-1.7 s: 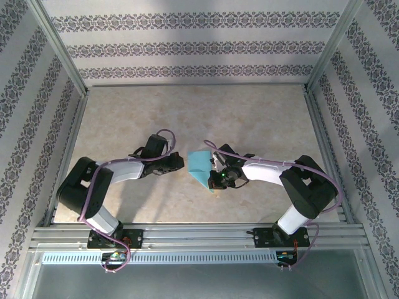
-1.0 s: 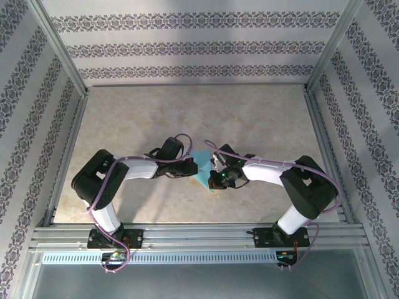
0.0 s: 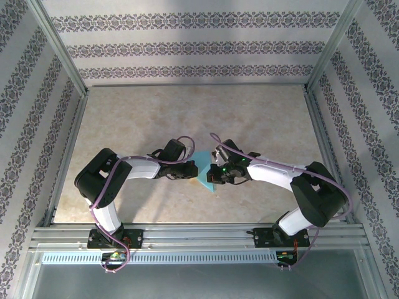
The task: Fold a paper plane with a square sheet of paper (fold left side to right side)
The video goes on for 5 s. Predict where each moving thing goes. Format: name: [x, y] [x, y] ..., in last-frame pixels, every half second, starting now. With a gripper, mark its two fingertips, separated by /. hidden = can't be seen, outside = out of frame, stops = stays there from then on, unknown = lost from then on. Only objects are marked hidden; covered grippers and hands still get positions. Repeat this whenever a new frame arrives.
robot's left gripper: [197, 174]/[198, 174] [198, 174]/[198, 174] [198, 174]/[198, 174] [198, 174]/[198, 174] [198, 174]/[199, 174] [200, 171]/[201, 171] [199, 161]/[202, 161] [183, 155]/[189, 153] [182, 154]/[188, 152] [182, 154]/[189, 152] [186, 154]/[192, 151]
robot's right gripper: [208, 180]/[208, 180] [201, 181]/[202, 181] [200, 181]/[201, 181] [205, 186]/[205, 186] [215, 191]/[215, 191] [223, 177]/[228, 178] [216, 166]/[223, 166] [210, 169]/[215, 168] [209, 169]/[215, 168] [211, 167]/[212, 167] [214, 161]/[214, 161]

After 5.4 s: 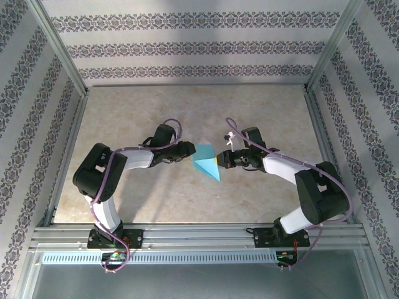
robot's left gripper: [191, 153]/[196, 151] [197, 151]/[197, 151] [196, 150]/[196, 150] [196, 152]/[196, 152] [196, 152]/[196, 152] [195, 152]/[196, 152] [190, 153]/[194, 151] [165, 149]/[170, 146] [175, 163]/[180, 160] [192, 165]/[197, 163] [197, 163]/[203, 161]
robot's right gripper: [215, 161]/[215, 161] [216, 161]/[219, 161] [218, 170]/[226, 167] [204, 182]/[213, 177] [206, 178]/[212, 174] [208, 177]/[211, 175] [210, 177]/[210, 177] [209, 178]/[210, 177] stops

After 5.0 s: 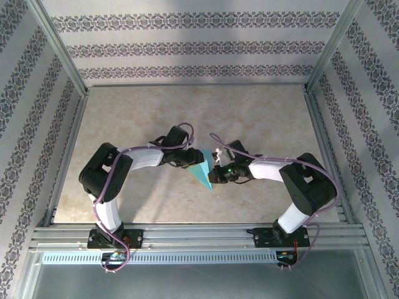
robot's left gripper: [197, 163]/[203, 161] [197, 163]/[203, 161] [197, 164]/[203, 162] [197, 164]/[204, 162] [197, 164]/[204, 162] [197, 164]/[204, 162] [197, 164]/[204, 162] [197, 164]/[204, 162] [196, 163]/[204, 161] [201, 158]/[202, 158] [205, 162]/[206, 162]
robot's right gripper: [208, 180]/[208, 180] [208, 180]/[209, 180] [207, 177]/[210, 177] [211, 167]/[215, 169] [207, 169]/[210, 171] stops

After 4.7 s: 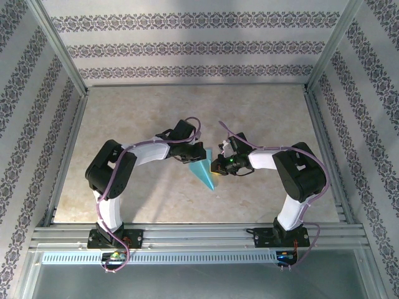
robot's right gripper: [210, 171]/[210, 171] [210, 171]/[210, 171] [209, 171]/[210, 171] [209, 171]/[210, 171] [213, 163]/[216, 164] [211, 178]/[211, 178] [206, 181]/[206, 181] [206, 186]/[206, 186] [205, 178]/[205, 178] [204, 182]/[204, 182] [205, 185]/[205, 185]

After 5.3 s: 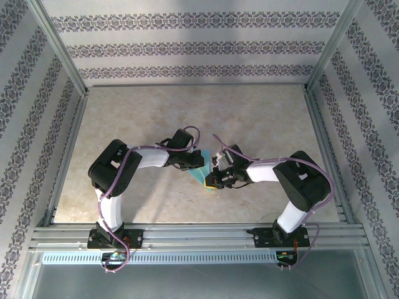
robot's right gripper: [204, 185]/[205, 186] [204, 186]/[204, 186] [207, 190]/[207, 190] [211, 191]/[211, 191] [209, 182]/[209, 182] stops

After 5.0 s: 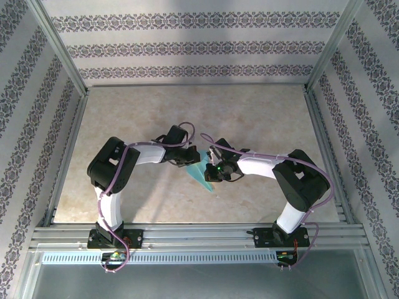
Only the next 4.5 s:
robot's left gripper: [199, 161]/[200, 161] [191, 147]/[191, 147] [186, 143]/[187, 143] [195, 153]/[195, 153] [199, 162]/[199, 162] stops
robot's right gripper: [207, 179]/[208, 179] [207, 179]/[208, 179] [207, 179]/[208, 179] [207, 179]/[208, 179] [207, 179]/[208, 179] [206, 178]/[206, 178] [200, 173]/[200, 173] [200, 169]/[200, 169] [200, 170]/[200, 170] [202, 174]/[202, 174]

